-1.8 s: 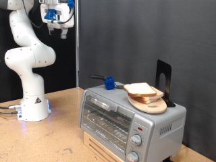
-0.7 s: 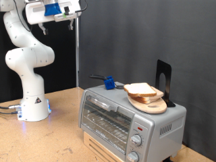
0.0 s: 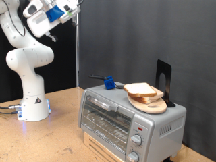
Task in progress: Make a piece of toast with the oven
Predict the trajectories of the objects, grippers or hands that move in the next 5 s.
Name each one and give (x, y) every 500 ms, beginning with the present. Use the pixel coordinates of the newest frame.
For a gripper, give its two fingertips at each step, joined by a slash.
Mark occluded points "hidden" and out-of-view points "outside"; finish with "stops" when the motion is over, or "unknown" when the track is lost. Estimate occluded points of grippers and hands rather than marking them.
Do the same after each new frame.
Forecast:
glass toaster oven door: (105, 122) (105, 122) (105, 122) (105, 122) (105, 122) (105, 122) (105, 122) (105, 122) (103, 122) (99, 126) (94, 132)
gripper: (58, 40)/(74, 28) (66, 47)/(80, 33) (63, 52)/(77, 37) (67, 67)/(82, 53) (69, 83)/(85, 69) (68, 83)/(83, 67) (73, 95)/(89, 81) (78, 102)/(94, 89) (77, 110)/(93, 98) (64, 118)/(82, 106) (55, 129)/(74, 117)

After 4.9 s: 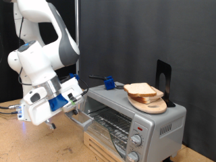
glass toaster oven door: (95, 131) (92, 136) (89, 142) (86, 147) (85, 150) (83, 154) stops
gripper: (56, 127)/(75, 115) (48, 133)/(68, 120) (40, 144)/(63, 134) (37, 157)/(60, 148) outside/(60, 160) outside outside outside (30, 161)/(51, 148) (37, 138)/(54, 119) (39, 120)/(54, 99)

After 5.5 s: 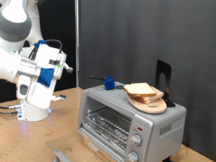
gripper: (65, 97)/(71, 74) (79, 84)/(81, 66) (85, 76)/(85, 59) (96, 66)/(93, 54) (105, 55)/(100, 47) (106, 51)/(101, 44) (108, 57)/(102, 53) (108, 60)/(103, 56) (107, 72)/(103, 67) (108, 80)/(104, 75) (109, 87)/(106, 81)

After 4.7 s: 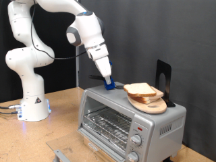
spatula with blue grip block: (111, 83) (111, 83) (111, 83) (111, 83) (111, 81) (107, 74) (103, 67) (99, 62) (91, 68) (83, 74) (75, 78)
gripper: (109, 83)/(105, 78) (110, 87)/(106, 82) (111, 87)/(107, 81) (110, 86)/(108, 82) (110, 85)/(108, 83) (110, 71)/(107, 68) (108, 67)/(106, 63) (91, 66)/(93, 63) (80, 71)/(83, 67) (75, 76)/(81, 72) (64, 79)/(70, 75)

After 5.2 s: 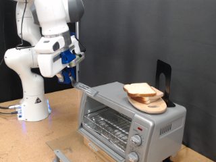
spatula with blue grip block: (72, 79) (85, 80) (93, 80) (98, 82) (100, 81) (102, 79) (104, 79) (105, 78) (105, 76) (106, 75) (108, 76)
gripper: (63, 80)/(69, 75) (77, 82)/(82, 77) (85, 82)/(90, 77) (90, 84)/(95, 80) (93, 82)/(97, 78) (94, 81)/(98, 76) (96, 81)/(100, 76) (98, 80)/(101, 75) (98, 78)/(101, 73) (98, 77)/(102, 72) (100, 79)/(104, 74)

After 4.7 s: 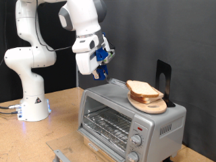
spatula with blue grip block: (106, 75) (110, 77) (115, 78) (120, 79) (125, 81) (130, 81) (136, 78) (139, 77) (134, 76) (125, 76) (114, 72)
slice of white bread: (142, 89) (142, 90) (145, 90) (149, 91) (152, 93) (156, 93) (177, 100) hidden hidden hidden hidden
gripper: (98, 77)/(102, 72) (102, 79)/(106, 75) (107, 79)/(111, 75) (112, 81)/(117, 76) (117, 82)/(122, 78) (120, 84)/(125, 80) (131, 81)/(135, 77) (131, 80)/(136, 76) (130, 80)/(134, 76) (113, 77)/(116, 72) (108, 75)/(111, 70)

